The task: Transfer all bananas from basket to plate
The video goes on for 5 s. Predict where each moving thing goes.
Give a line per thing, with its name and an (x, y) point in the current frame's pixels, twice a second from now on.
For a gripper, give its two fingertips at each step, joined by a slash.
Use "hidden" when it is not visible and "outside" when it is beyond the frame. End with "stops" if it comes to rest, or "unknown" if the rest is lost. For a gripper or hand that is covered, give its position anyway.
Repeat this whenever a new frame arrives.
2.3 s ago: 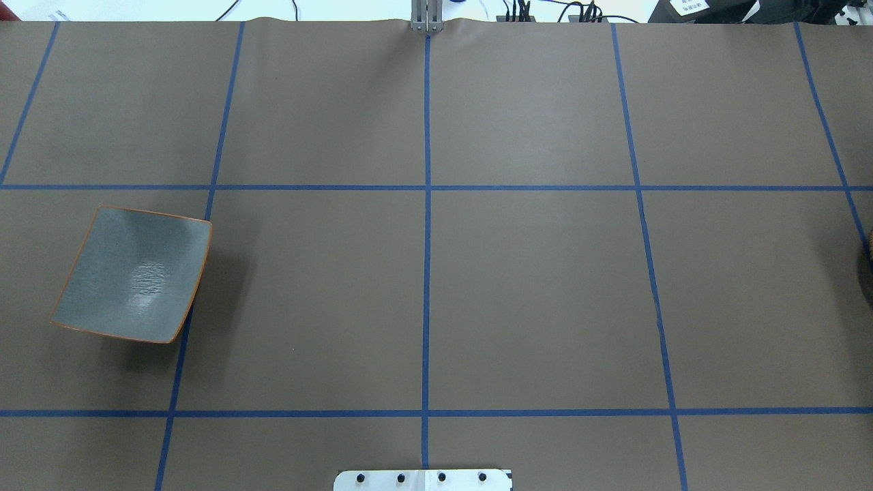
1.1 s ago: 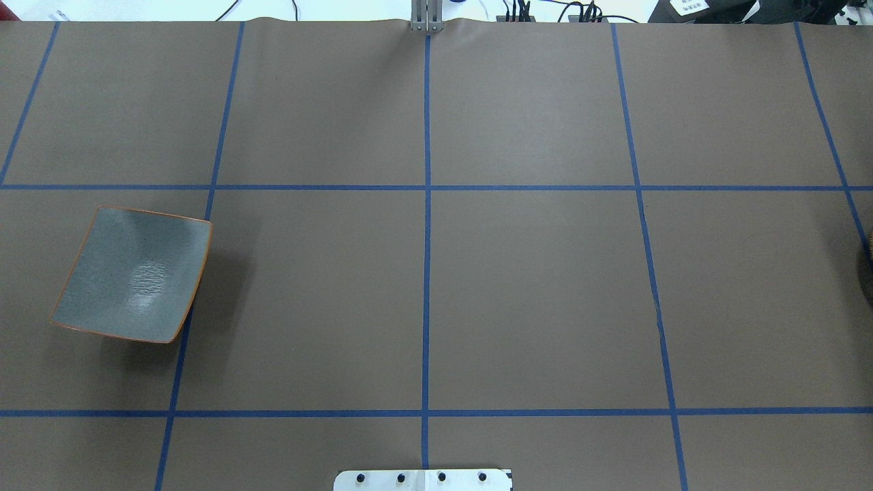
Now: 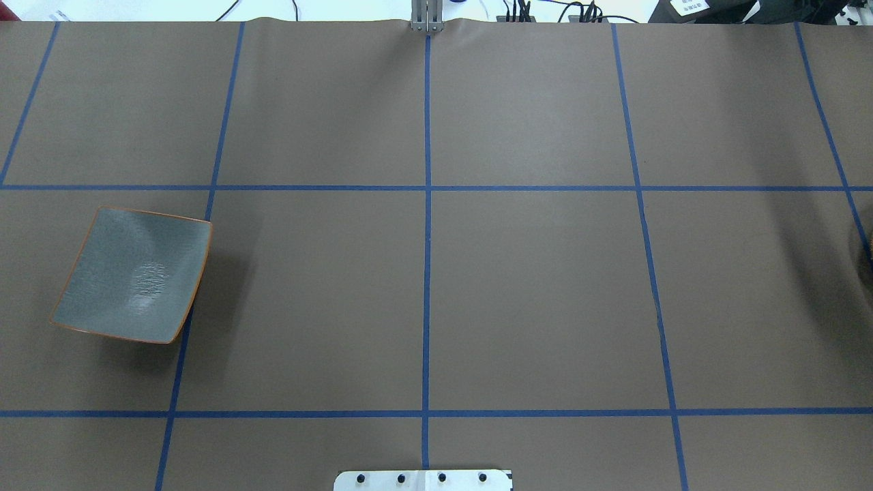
yellow banana: hidden (731, 78) (613, 104) (543, 162) (482, 194) (434, 217) (431, 216) (428, 215) stops
robot's left gripper: outside outside (53, 82)/(103, 66) (195, 108)/(243, 76) (263, 118)/(310, 75) (307, 161)/(357, 123) (324, 196)/(375, 172) (344, 215)/(391, 206) (370, 245)/(417, 242) (378, 257)/(423, 255) (385, 261)/(426, 260)
robot's right gripper: outside (743, 72)/(759, 80) (611, 97)/(630, 108) (541, 146)/(560, 157) (473, 186)/(493, 198) (438, 204)/(460, 215) (434, 204)/(456, 214) (428, 202)/(450, 212) (425, 201)/(447, 210) stops

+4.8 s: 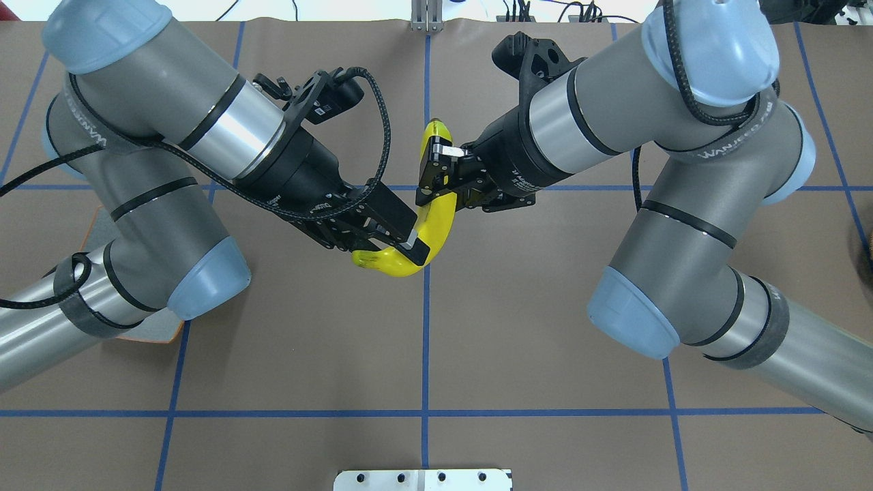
yellow banana: (423, 213) (422, 218) (421, 224) (420, 229) (419, 229) (419, 230) (418, 233) (380, 215) (334, 191) (287, 168) (227, 183)
robot's left gripper: (382, 260)/(425, 258) (388, 267)/(429, 266) (394, 270)/(429, 269) (396, 272)/(429, 271) (398, 274)/(429, 273) (406, 279)/(427, 278) (407, 283)/(428, 280) (401, 277)/(421, 274) (369, 252)/(389, 247) (293, 218)/(311, 210) (237, 210)/(254, 209)
robot's right gripper: (419, 201)/(442, 209) (417, 206)/(439, 212) (417, 213)/(439, 219) (416, 218)/(438, 223) (415, 218)/(437, 223) (414, 217)/(436, 223) (405, 209)/(450, 223) (405, 193)/(466, 215) (476, 144)/(533, 173) (576, 87)/(626, 120) (651, 79)/(699, 99)

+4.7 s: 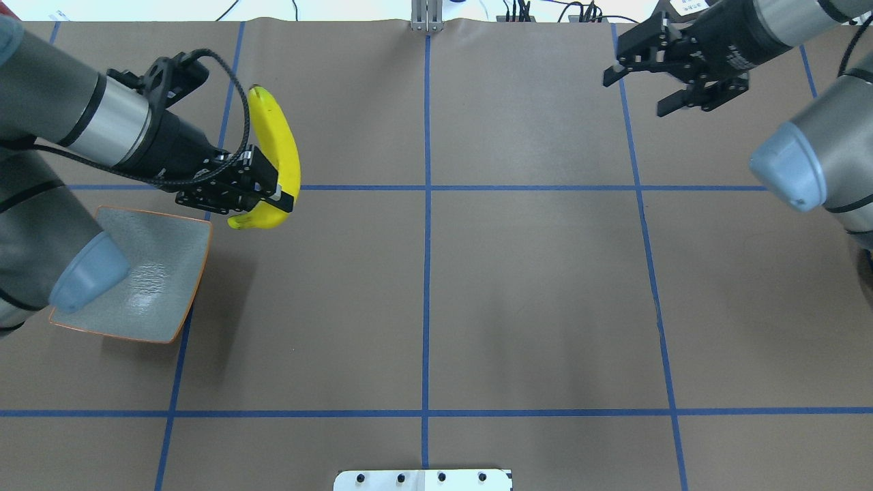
yellow banana: (273, 161) (208, 192) (144, 223) (128, 243) (135, 259) (142, 272) stops
robot's left gripper: (276, 213)/(294, 206) (214, 215)/(232, 217) (128, 257)/(147, 264) (102, 279)/(122, 287) (112, 295)/(131, 304) (106, 294)/(126, 307) (84, 271)/(128, 303) (83, 246)/(129, 273) (111, 220)/(159, 246) (126, 211)/(173, 236) (139, 205)/(186, 229)
robot's right gripper: (603, 83)/(653, 111) (669, 81)/(717, 98) (703, 97)/(750, 108) (709, 103)/(756, 114) (708, 103)/(755, 113) (707, 103)/(754, 113) (707, 102)/(755, 113) (745, 95)/(793, 101) (859, 111)/outside outside outside

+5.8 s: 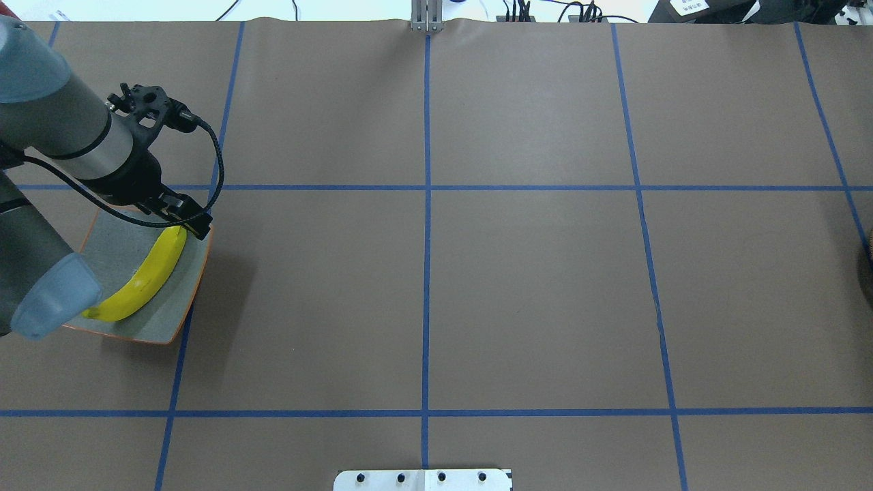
robot's left gripper: (157, 210)/(205, 234) (162, 214)/(210, 237) (164, 215)/(212, 239) (166, 216)/(214, 239) (171, 216)/(218, 239) (174, 214)/(222, 237) (179, 211)/(226, 234) stops

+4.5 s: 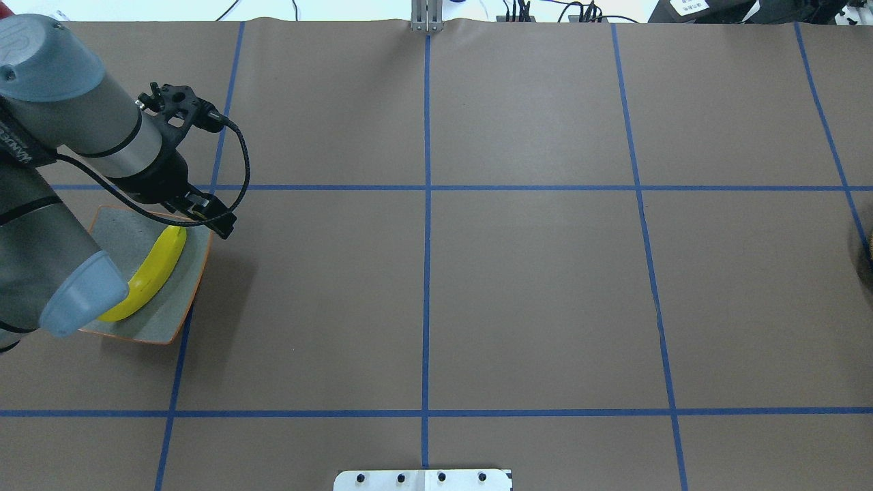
yellow banana: hidden hidden hidden hidden (756, 33) (644, 69) (551, 112) (498, 147) (480, 161) (473, 169) (473, 172)
robot's left gripper: (182, 209)/(229, 233) (181, 209)/(228, 233) (181, 210)/(228, 234) (189, 205)/(236, 229) (211, 195)/(261, 211) (251, 176)/(302, 181) (304, 164)/(350, 157) (360, 164)/(403, 145) (408, 151)/(453, 123) (409, 142)/(452, 112) (415, 140)/(458, 109)
robot's right gripper: outside outside outside outside (819, 65)/(843, 70) (633, 101)/(656, 109) (539, 160)/(563, 170) (492, 190)/(519, 202) (468, 206)/(495, 220) stops

